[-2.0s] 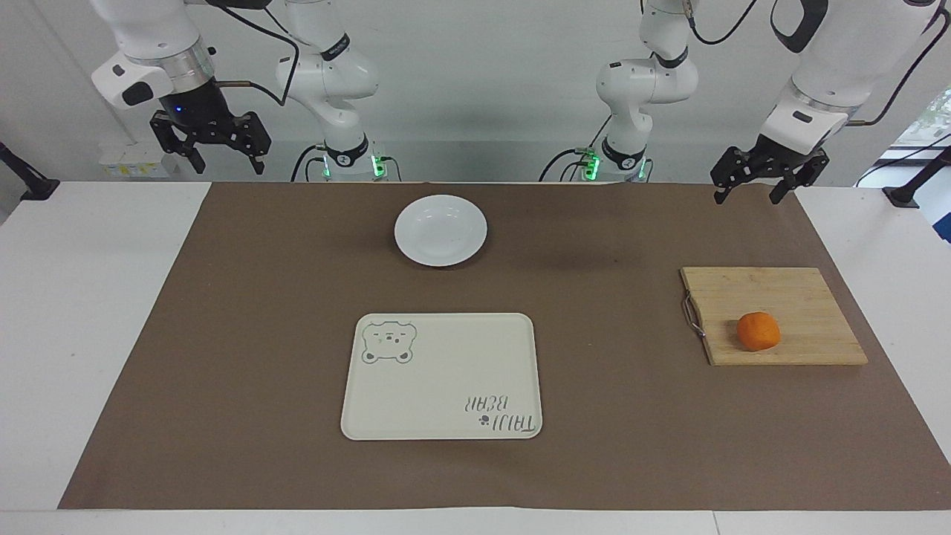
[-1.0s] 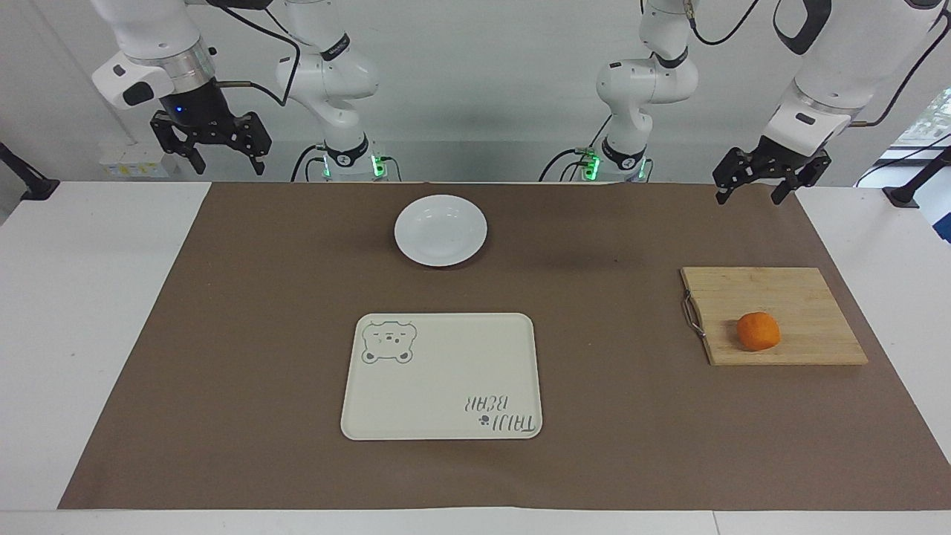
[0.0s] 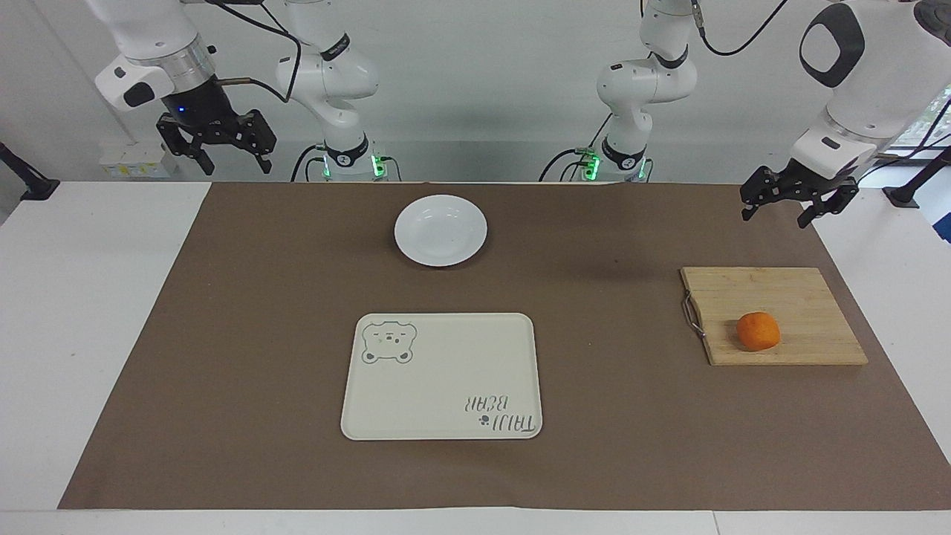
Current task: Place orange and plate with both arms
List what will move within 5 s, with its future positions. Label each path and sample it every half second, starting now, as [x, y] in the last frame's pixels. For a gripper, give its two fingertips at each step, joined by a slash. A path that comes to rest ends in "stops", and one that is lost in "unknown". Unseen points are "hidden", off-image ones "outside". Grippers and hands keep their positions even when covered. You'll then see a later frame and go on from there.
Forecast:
orange: [758, 331] [758, 331] [758, 331] [758, 331] [758, 331] [759, 331] [770, 317] [783, 270] [763, 238] [696, 218] [581, 214]
robot's left gripper: [750, 216]/[802, 222] [766, 244]/[817, 254] [764, 283]/[813, 292] [754, 316]/[801, 325] [741, 326]/[785, 335] [745, 327]/[780, 334] [764, 295]/[801, 296] [745, 245]/[783, 242] [721, 222]/[761, 220] [640, 218]/[680, 217] [554, 216]/[591, 216]

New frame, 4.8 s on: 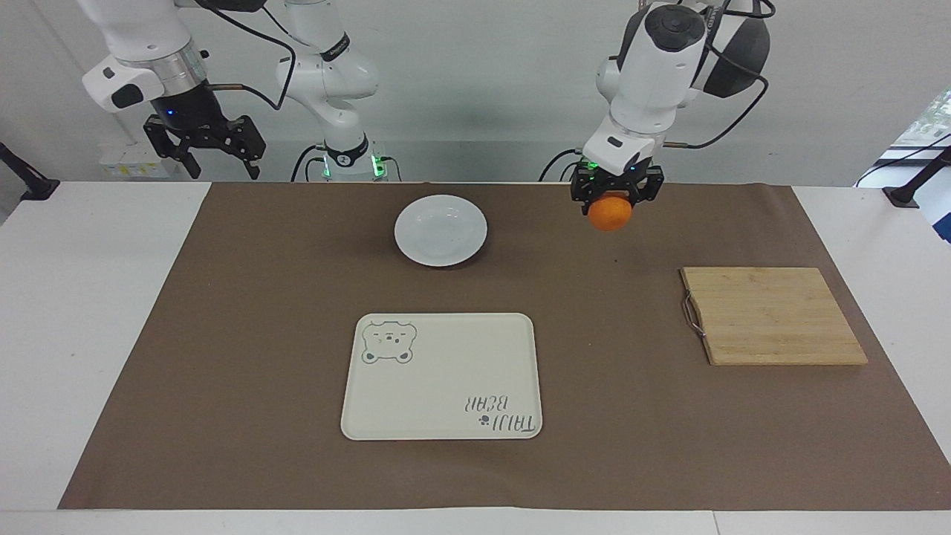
orange: [609, 211] [531, 220] [481, 226] [449, 230] stops
robot's left gripper: [583, 214]/[621, 213] [505, 223]/[539, 224] [444, 228]/[474, 229] [428, 235]/[463, 234] [456, 235]/[495, 231] [541, 256]/[585, 254] [638, 256]/[684, 256] [693, 225]/[742, 228] [704, 202]/[755, 205] [718, 202]/[769, 203] [718, 202]/[769, 203]
robot's right gripper: [199, 174]/[254, 175] [199, 174]/[254, 175] [199, 173]/[254, 175] [199, 173]/[254, 175] [207, 174]/[261, 175] [220, 179]/[273, 177] [267, 200]/[313, 190] [335, 228]/[371, 211] [367, 236]/[397, 219] [384, 239]/[410, 222] [391, 241]/[414, 224]

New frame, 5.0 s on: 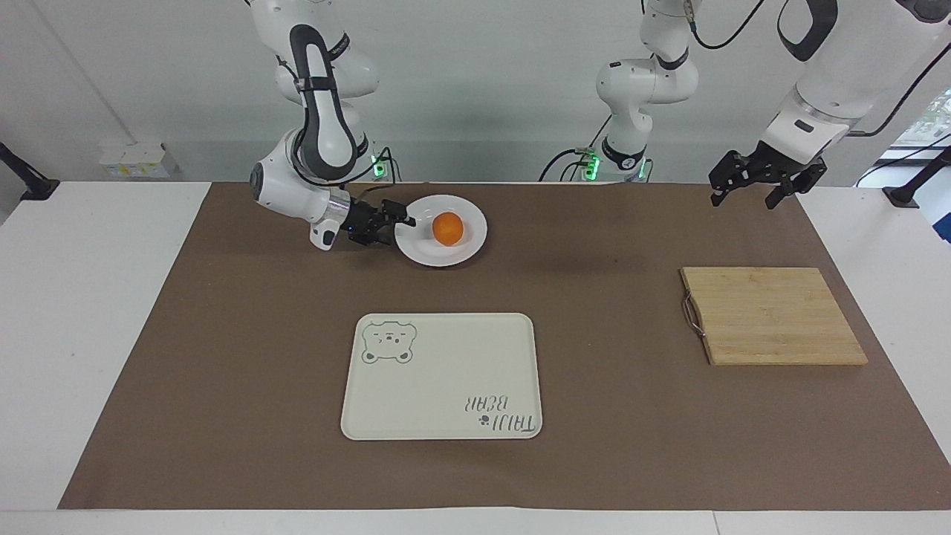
orange: [449, 229] [449, 229] [450, 229] [457, 230] [468, 228] [462, 223] [456, 245] [458, 287] [467, 332] [468, 347] [467, 351]
white plate: [441, 230] [441, 230] [442, 230] [445, 231] [450, 235] [453, 242] [458, 268] [452, 311] [444, 346] [443, 359] [443, 363]
robot's right gripper: [391, 241]/[414, 224] [399, 237]/[420, 222] [403, 236]/[421, 224] [414, 232]/[415, 232] [419, 236]/[421, 235] [422, 248]/[424, 247] [425, 274]/[426, 273] [417, 304]/[418, 304] [407, 340]/[409, 339] [409, 348]/[410, 348] [409, 353]/[410, 352]

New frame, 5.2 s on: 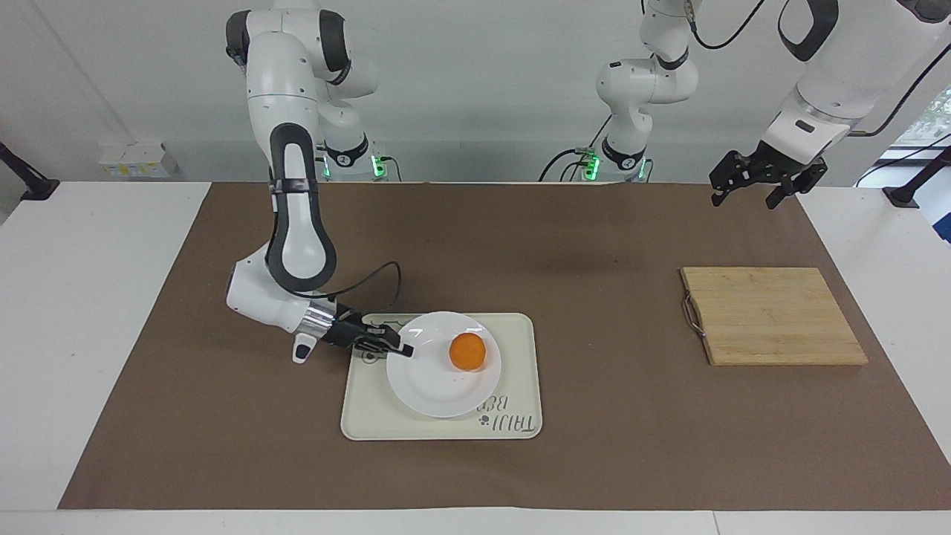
robot's right gripper: [407, 353]/[412, 352] [382, 355]/[407, 348] [343, 341]/[378, 334] [288, 300]/[332, 296] [248, 269]/[295, 267] [224, 219]/[274, 217] [199, 178]/[252, 178] [203, 174]/[256, 175] [203, 170]/[257, 172] stops

